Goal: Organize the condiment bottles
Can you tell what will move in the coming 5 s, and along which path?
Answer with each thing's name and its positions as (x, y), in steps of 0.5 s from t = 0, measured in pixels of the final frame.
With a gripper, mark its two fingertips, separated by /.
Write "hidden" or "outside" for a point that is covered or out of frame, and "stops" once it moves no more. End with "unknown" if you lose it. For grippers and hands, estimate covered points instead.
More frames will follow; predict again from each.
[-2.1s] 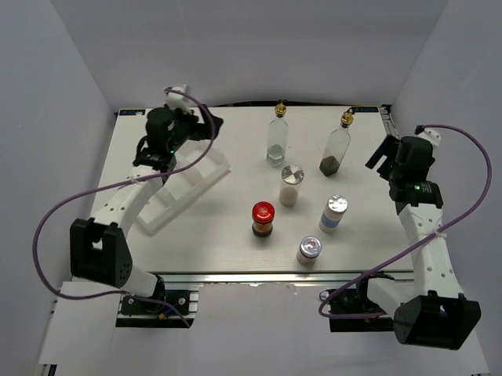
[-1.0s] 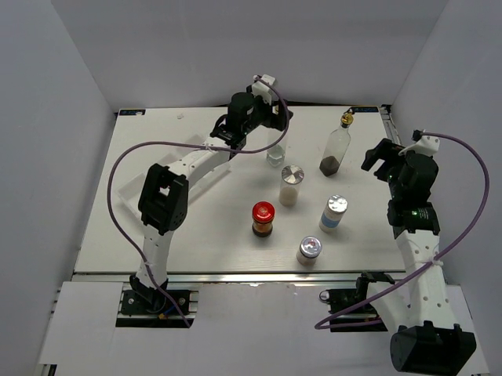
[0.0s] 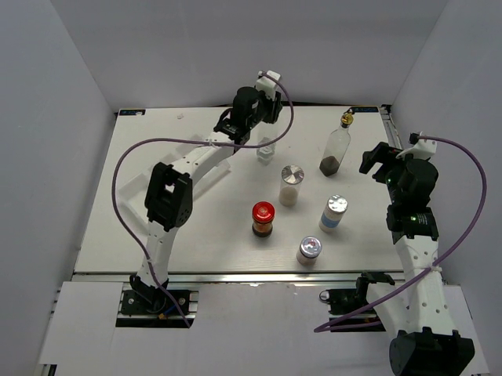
clear glass bottle with gold spout: (267, 134) (218, 93) hidden hidden hidden hidden hidden hidden (192, 132) stops
glass bottle with dark contents: (336, 146) (336, 146) (336, 146) (336, 146) (336, 146) (336, 146) (336, 146) (336, 146) (336, 146) (336, 146) (328, 137)
robot's left gripper: (273, 102)/(282, 106) (197, 59)/(210, 57) (156, 85)/(166, 79) (171, 100)/(179, 95) (173, 109)/(181, 103) (169, 113)/(176, 106) (167, 123)/(184, 107) (169, 115)/(190, 101) (157, 121)/(183, 108) (112, 164)/(131, 144) (107, 171)/(125, 149)
robot's right gripper: (366, 152)/(392, 159) (363, 153)/(389, 159) (366, 153)/(392, 161) (369, 153)/(395, 162) (371, 154)/(397, 163) (372, 154)/(398, 164) (369, 155)/(396, 164) (356, 148)/(383, 148) (337, 137)/(361, 131) (331, 123)/(345, 120) (321, 112)/(330, 109)

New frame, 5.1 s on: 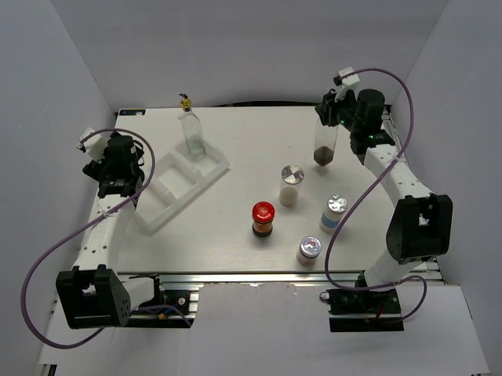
glass bottle with dark contents: (326, 136) (258, 127) (219, 137) (208, 139) (206, 142) stops
red-lidded sauce jar: (263, 219) (263, 219) (263, 219) (263, 219) (263, 219) (263, 219) (263, 219) (263, 219) (263, 218) (260, 215) (255, 209)
robot's left gripper: (107, 171)/(125, 150) (113, 172)/(131, 151) (112, 177)/(131, 157) (111, 178)/(130, 158) (111, 178)/(130, 158) (113, 177)/(132, 157) (136, 167)/(156, 150) (216, 183)/(239, 183) (253, 209)/(275, 223) (253, 207)/(271, 218) (231, 189)/(251, 196)
robot's right gripper: (315, 107)/(324, 103) (242, 104)/(249, 96) (200, 119)/(206, 111) (191, 116)/(198, 109) (190, 119)/(200, 112) (187, 118)/(209, 106) (234, 129)/(260, 120) (313, 140)/(341, 142) (330, 152)/(358, 155) (333, 154)/(361, 157) (338, 157)/(365, 161)

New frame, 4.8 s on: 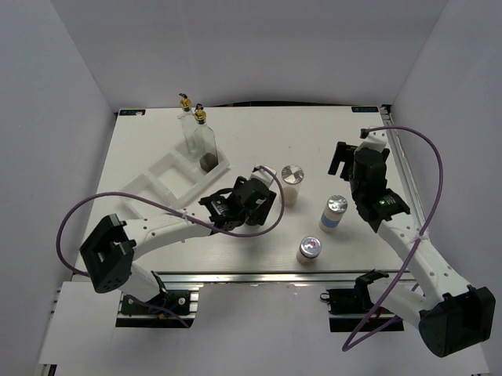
red-lidded sauce jar: (255, 209) hidden (165, 161) stops
small white-lidded spice jar: (309, 251) (309, 251) (309, 251) (309, 251) (309, 251) (309, 251) (309, 251) (309, 251) (309, 251) (307, 248) (289, 232)
robot's left gripper: (244, 200)/(263, 209) (169, 161)/(190, 157) (153, 161)/(173, 155) (155, 162)/(174, 157) (148, 154)/(172, 146) (150, 152)/(175, 140) (253, 186)/(277, 197) (306, 215)/(323, 237) (308, 228)/(323, 250) (302, 235)/(316, 254) (288, 226)/(302, 241)
robot's right gripper: (337, 157)/(364, 161) (345, 156)/(373, 162) (350, 157)/(378, 164) (348, 161)/(375, 167) (347, 165)/(375, 170) (337, 166)/(365, 169) (321, 178)/(347, 178) (330, 168)/(356, 170) (343, 167)/(369, 172) stops

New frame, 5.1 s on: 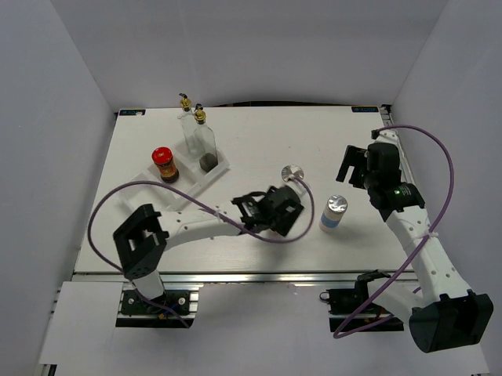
small white-lidded spice jar: (280, 223) hidden (181, 171) (181, 178) stops
silver-lidded glass shaker: (290, 186) (290, 186) (290, 186) (290, 186) (290, 186) (290, 186) (290, 186) (289, 184) (288, 181) (247, 175) hidden
robot's left gripper: (270, 211)/(287, 223) (191, 165)/(211, 164) (168, 167)/(187, 163) (170, 176)/(188, 172) (166, 177)/(189, 170) (170, 160)/(195, 153) (249, 171)/(271, 183) (282, 168)/(300, 184) (284, 167)/(299, 181) (211, 162)/(236, 165) (118, 172)/(138, 156)
robot's right gripper: (341, 169)/(367, 175) (345, 168)/(371, 174) (347, 169)/(373, 176) (345, 171)/(371, 177) (343, 171)/(369, 177) (333, 173)/(359, 177) (320, 178)/(344, 178) (327, 176)/(352, 177) (330, 173)/(356, 175) (338, 164)/(364, 168) (341, 161)/(366, 166)

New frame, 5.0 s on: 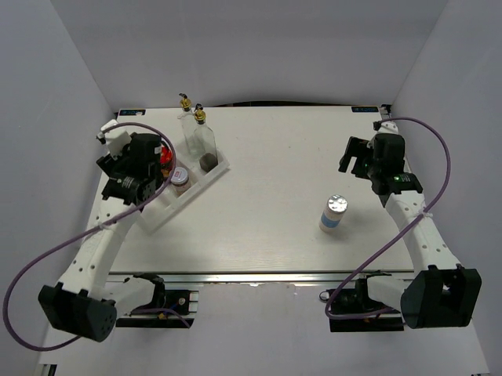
blue-labelled shaker: (333, 213) (333, 213) (333, 213) (333, 213) (327, 211) (316, 207) (296, 202) (283, 210) (275, 208) (271, 202) (260, 189)
robot's left gripper: (117, 172)/(137, 156) (118, 173)/(135, 159) (116, 181)/(132, 167) (116, 183)/(135, 166) (114, 180)/(134, 162) (135, 132)/(159, 123) (249, 178)/(263, 195) (273, 193)/(274, 219) (280, 191)/(279, 217) (280, 192)/(281, 198) (273, 186)/(277, 192)
robot's right gripper: (342, 161)/(366, 166) (345, 160)/(369, 166) (330, 175)/(355, 180) (320, 204)/(346, 206) (325, 210)/(344, 210) (311, 203)/(329, 199) (286, 200)/(300, 190) (279, 207)/(290, 194) (273, 205)/(282, 192) (269, 193)/(285, 175) (290, 166)/(316, 154)

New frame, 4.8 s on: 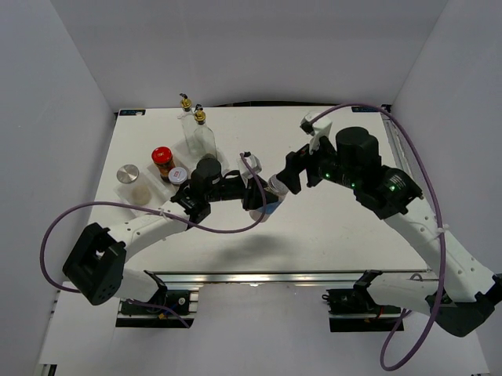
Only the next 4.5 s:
blue-labelled shaker: (269, 199) (246, 174) hidden hidden (143, 195) (142, 195) (144, 197) (145, 199) hidden hidden
robot's left gripper: (276, 191)/(279, 198) (232, 158)/(240, 160) (146, 179)/(154, 174) (132, 186)/(138, 180) (135, 188)/(141, 181) (132, 194)/(142, 181) (133, 197)/(143, 185) (128, 197)/(143, 175) (126, 192)/(142, 170) (132, 164)/(155, 144)
robot's right gripper: (277, 175)/(298, 158) (310, 162)/(339, 158) (315, 160)/(344, 159) (313, 159)/(341, 158) (315, 158)/(342, 157) (312, 160)/(338, 157) (312, 160)/(339, 157) (312, 160)/(339, 157) (308, 162)/(335, 158) (308, 164)/(335, 162)

